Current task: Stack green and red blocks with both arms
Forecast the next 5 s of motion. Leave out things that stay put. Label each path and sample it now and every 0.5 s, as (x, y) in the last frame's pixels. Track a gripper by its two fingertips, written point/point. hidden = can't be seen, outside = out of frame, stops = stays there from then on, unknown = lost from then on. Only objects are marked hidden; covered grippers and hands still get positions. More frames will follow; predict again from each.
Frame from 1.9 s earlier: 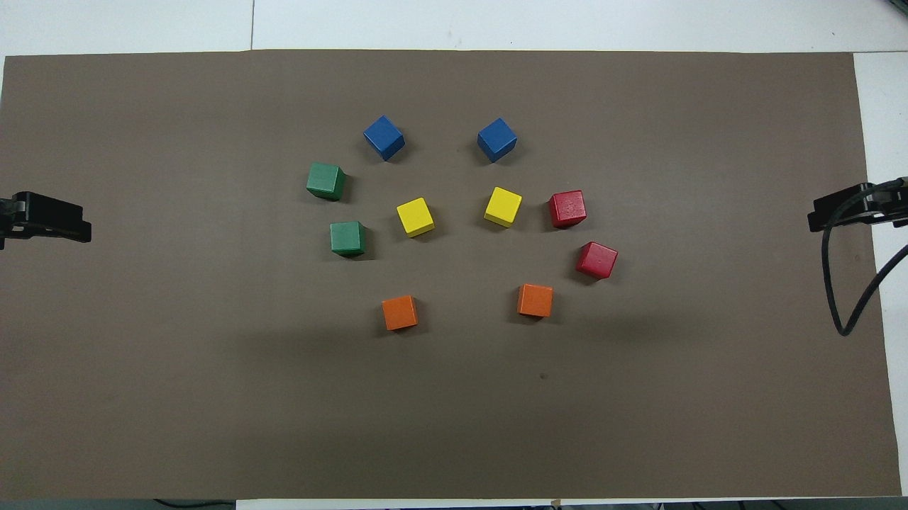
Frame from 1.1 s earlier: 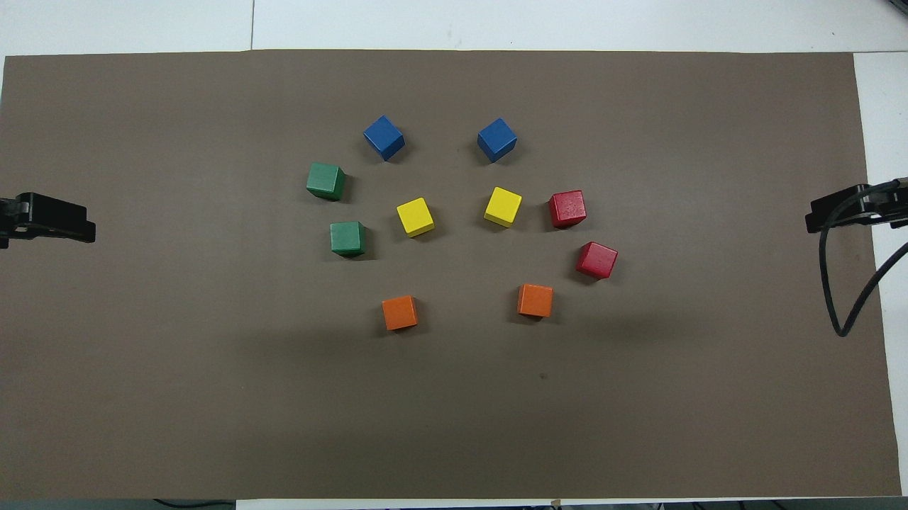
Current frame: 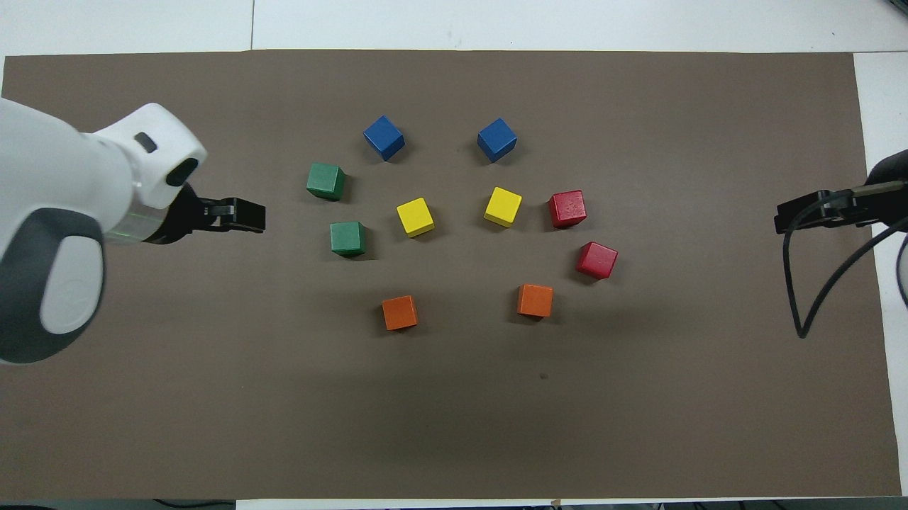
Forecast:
green block: (346, 238) (346, 238) (346, 238) (346, 238) hidden hidden (326, 224) (225, 219) (145, 235) (126, 255) (132, 258)
robot's left gripper: (301, 222)/(241, 223) (349, 227)/(295, 227) (370, 234)/(319, 235) (373, 238)/(324, 239) (375, 243)/(332, 245) (368, 249)/(340, 248) (326, 233)/(297, 234) (234, 228)/(203, 231) (144, 252)/(114, 255) (149, 270)/(120, 271) (153, 272)/(125, 273)
robot's right gripper: (821, 219)/(747, 222) (709, 219)/(646, 210) (668, 231)/(613, 211) (640, 245)/(589, 224) (636, 256)/(587, 236) (635, 261)/(586, 241) (634, 262)/(585, 242) (632, 263)/(584, 244) (629, 264)/(582, 245) (625, 267)/(579, 249) (619, 266)/(582, 253)

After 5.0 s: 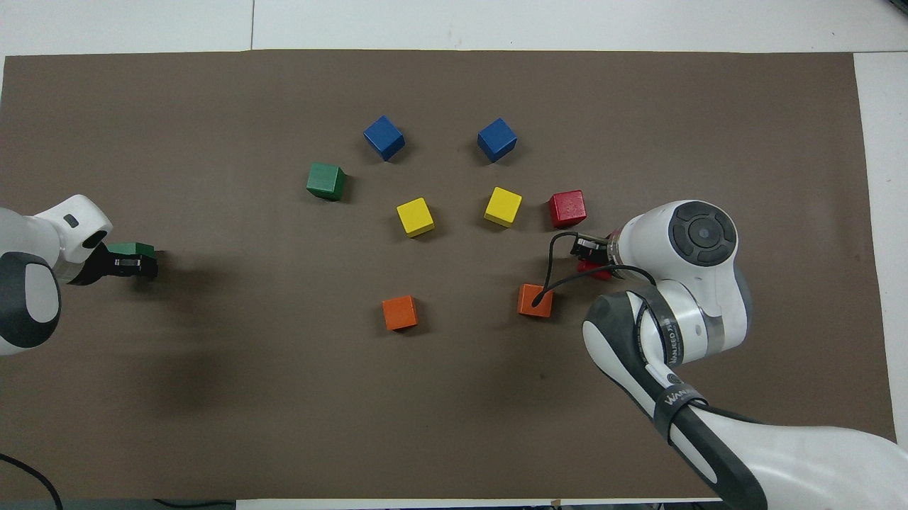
red block: (597, 261) (628, 246) (725, 215) (732, 222) (724, 222) (718, 221) (718, 221) (718, 221) (718, 221) hidden (718, 221)
robot's left gripper: (154, 272)/(125, 273) (158, 273)/(130, 274) (158, 272)/(130, 273) (164, 271)/(116, 271) (141, 231)/(88, 229) (213, 178)/(159, 173) (322, 175)/(273, 166) (326, 166)/(278, 157) (330, 168)/(283, 159) (347, 172)/(301, 161) (346, 177)/(300, 165)
robot's right gripper: (618, 266)/(583, 253) (637, 251)/(608, 246) (756, 214)/(726, 216) (750, 219)/(720, 221) (740, 220)/(711, 223) (735, 217)/(707, 221) (733, 216)/(704, 220) (746, 214)/(697, 222) (752, 201)/(698, 207) (697, 180)/(639, 184) (629, 168)/(573, 170)

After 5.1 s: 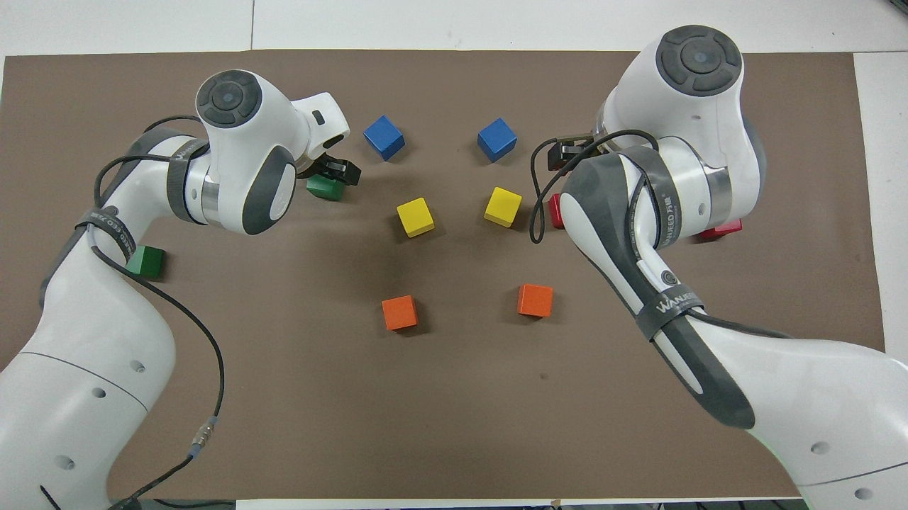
green block: (326, 181) (326, 181) (305, 177) (204, 175) (87, 237) (110, 255) (116, 255) stops
red block: (567, 208) hidden (567, 208) (567, 208) (567, 208) (567, 208) (569, 208) (588, 205) (658, 200) (755, 224) (766, 213)
robot's left gripper: (346, 179)/(301, 167) (340, 187)/(311, 179) (312, 179)/(285, 173) (176, 195)/(141, 192) (111, 243)/(77, 239) (128, 258)/(96, 255) (137, 257)/(106, 256) (141, 257)/(111, 256) (141, 257)/(111, 256) (141, 257)/(111, 257) (149, 258)/(99, 258)
robot's right gripper: (624, 168)/(567, 169) (606, 174)/(552, 176) (603, 185)/(550, 191) (602, 192)/(551, 198) (599, 200)/(550, 206) (598, 203)/(549, 210) (593, 208)/(548, 214) (595, 206)/(566, 209) (707, 213)/(673, 215) (793, 229)/(758, 231) (778, 215)/(745, 218)

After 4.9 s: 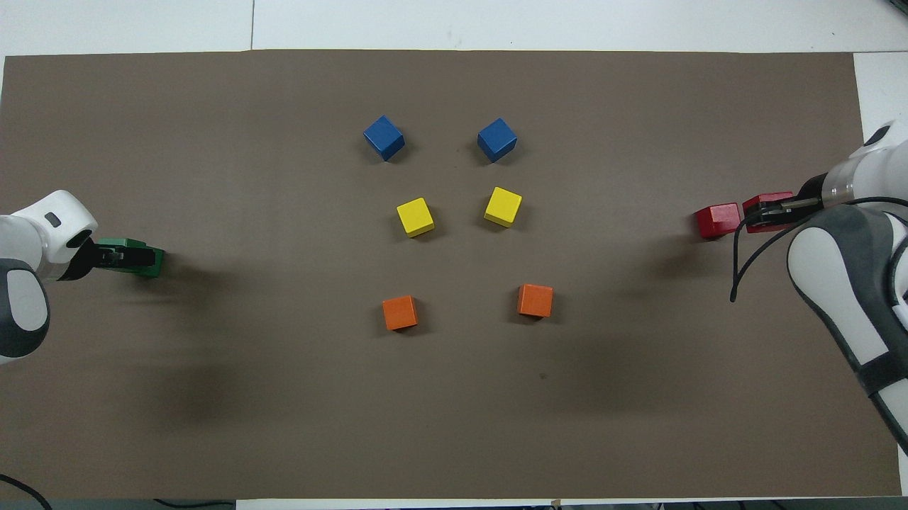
red block: (770, 213) (752, 213) (738, 213) stops
robot's left gripper: (151, 259)/(100, 259) (123, 243)/(70, 243) (98, 230)/(39, 228) (87, 220)/(20, 227) (72, 221)/(1, 230) (75, 236)/outside (85, 235)/(8, 238) (84, 234)/(7, 238) (73, 230)/outside (72, 230)/outside (82, 229)/(3, 233)
robot's right gripper: (785, 216)/(751, 219) (763, 214)/(732, 216) (749, 215)/(719, 219) (748, 212)/(718, 217) (748, 216)/(717, 220) (751, 221)/(721, 225) (751, 218)/(720, 222) (750, 218)/(720, 222) (749, 218)/(719, 222) (749, 218)/(719, 222) (759, 218)/(711, 225)

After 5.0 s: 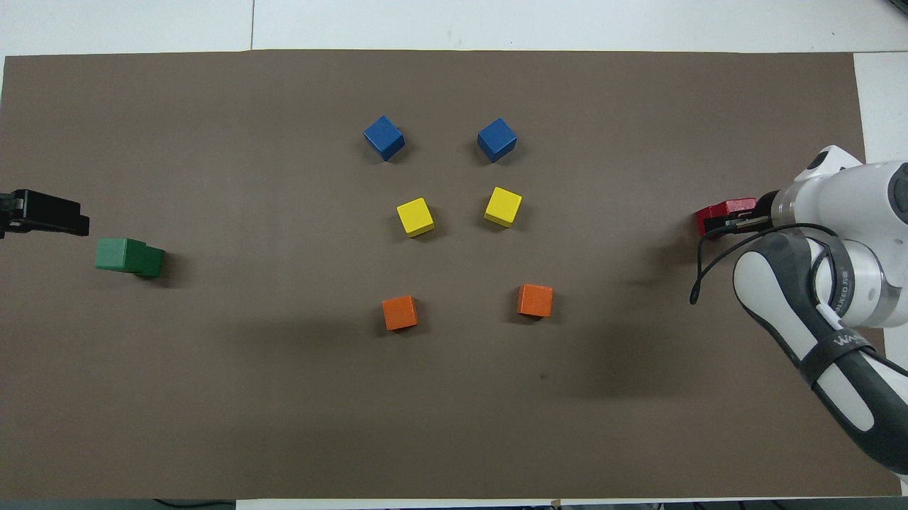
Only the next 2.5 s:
robot's right gripper: (759, 218)/(712, 225) (768, 211)/(715, 219) (798, 190)/(736, 200) (826, 233)/(756, 243) (846, 255)/(772, 264) (853, 230)/(777, 239)

